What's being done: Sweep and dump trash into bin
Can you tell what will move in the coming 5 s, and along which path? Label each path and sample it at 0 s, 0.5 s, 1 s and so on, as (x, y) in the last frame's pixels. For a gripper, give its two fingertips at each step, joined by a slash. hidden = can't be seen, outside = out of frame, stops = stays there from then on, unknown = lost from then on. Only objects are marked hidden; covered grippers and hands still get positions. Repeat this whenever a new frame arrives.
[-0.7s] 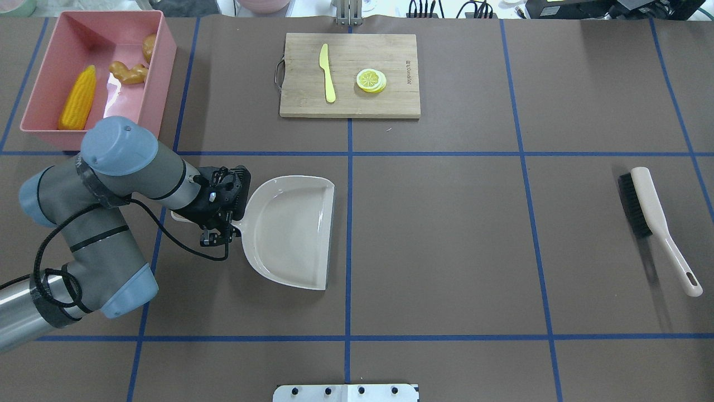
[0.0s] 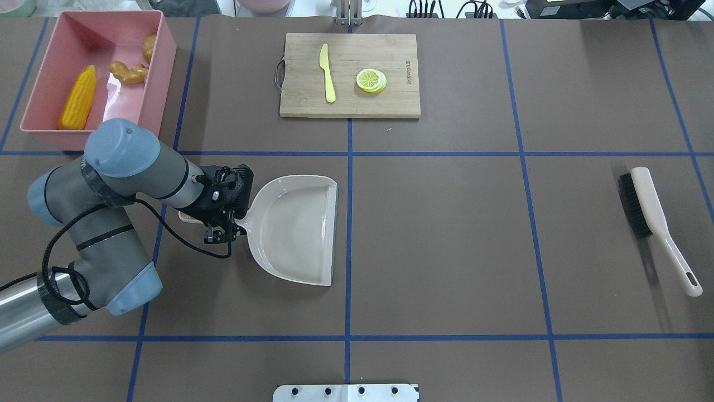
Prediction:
robot's left gripper: (249, 216)/(245, 232) (246, 196)/(238, 237) (216, 173)/(210, 216) (155, 110)/(159, 155) (62, 77)/(77, 121) outside outside outside outside outside outside

